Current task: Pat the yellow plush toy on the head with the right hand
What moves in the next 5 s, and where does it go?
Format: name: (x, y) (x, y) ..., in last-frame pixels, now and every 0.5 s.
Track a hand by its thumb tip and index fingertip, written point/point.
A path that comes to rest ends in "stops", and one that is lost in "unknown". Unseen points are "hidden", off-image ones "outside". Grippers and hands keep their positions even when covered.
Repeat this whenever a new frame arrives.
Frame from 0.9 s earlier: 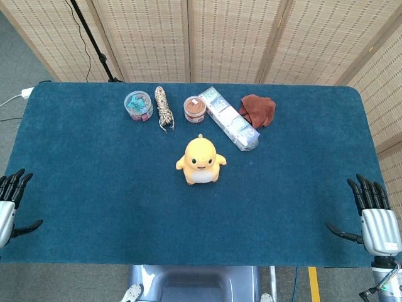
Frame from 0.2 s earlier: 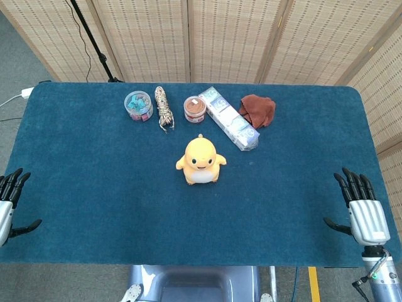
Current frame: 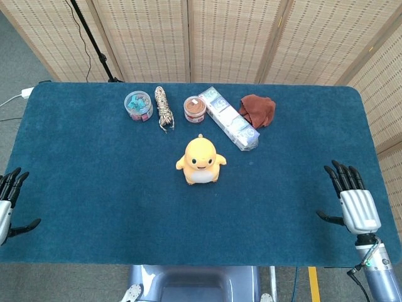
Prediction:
left robot hand: (40, 220)/(29, 172) (38, 218)/(24, 171) (36, 218)/(20, 171) (34, 217)/(16, 170) (32, 217)/(14, 170) (32, 216)/(13, 170) (31, 216)/(11, 170) (30, 217)/(11, 171) (30, 218)/(10, 171) (30, 219)/(11, 172) (33, 221)/(16, 174)
right robot hand: (317, 211)/(325, 166) (276, 173)/(291, 129) (241, 159)/(251, 116) (204, 154)/(209, 112) (183, 160)/(187, 119) (176, 160)/(179, 122) (174, 171)/(175, 133) (177, 172)/(178, 135) (177, 171)/(180, 134) (180, 157)/(182, 113) (232, 153)/(242, 106)

